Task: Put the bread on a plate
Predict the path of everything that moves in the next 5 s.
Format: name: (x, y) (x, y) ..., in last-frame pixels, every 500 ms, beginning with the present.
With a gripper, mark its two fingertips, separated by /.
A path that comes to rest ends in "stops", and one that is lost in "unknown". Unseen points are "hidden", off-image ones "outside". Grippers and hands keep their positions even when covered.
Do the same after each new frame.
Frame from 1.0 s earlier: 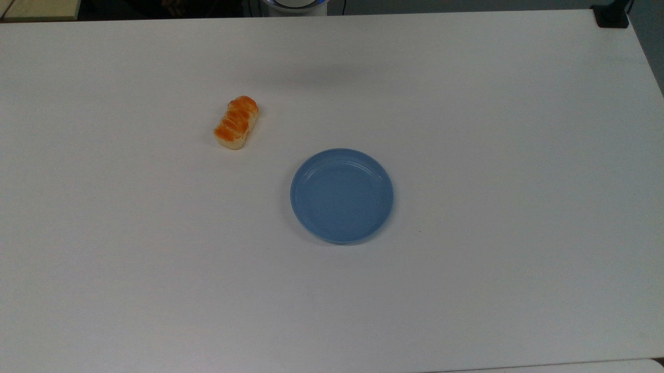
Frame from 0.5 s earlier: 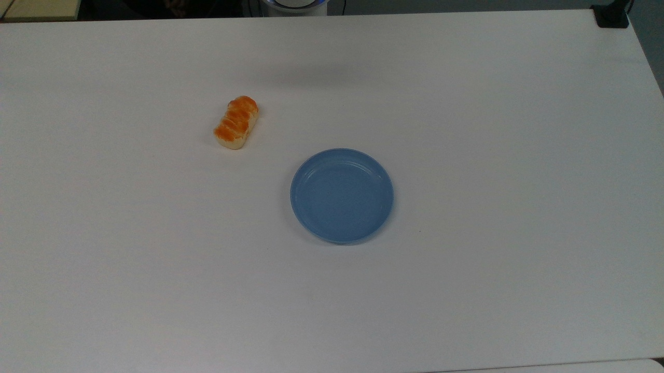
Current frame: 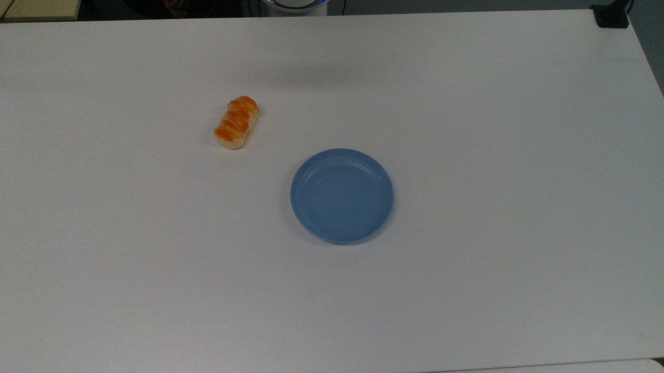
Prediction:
bread roll: (237, 122) (237, 122) (237, 122) (237, 122) (237, 122) (237, 122) (237, 122) (234, 123) (238, 124) (284, 148) (320, 173)
gripper: outside outside (185, 23)/(238, 33) (203, 67)/(249, 76) (215, 96)/(255, 108) (217, 110)/(256, 123) (217, 112)/(256, 125) (224, 118)/(247, 126) (232, 123)/(249, 128) (279, 143)/(297, 148) (312, 170)/(329, 175)

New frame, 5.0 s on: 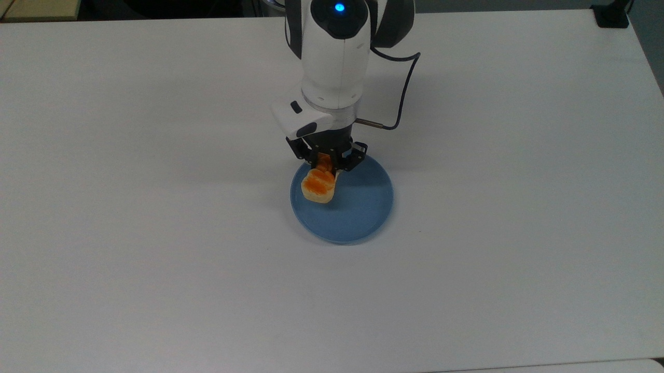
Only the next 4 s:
bread roll: (323, 175) (335, 183) (339, 186) stops
gripper: (315, 170)/(332, 175) (331, 178)/(348, 183) (322, 173)/(362, 186) (271, 108)/(322, 123) outside outside outside outside/(220, 7) outside

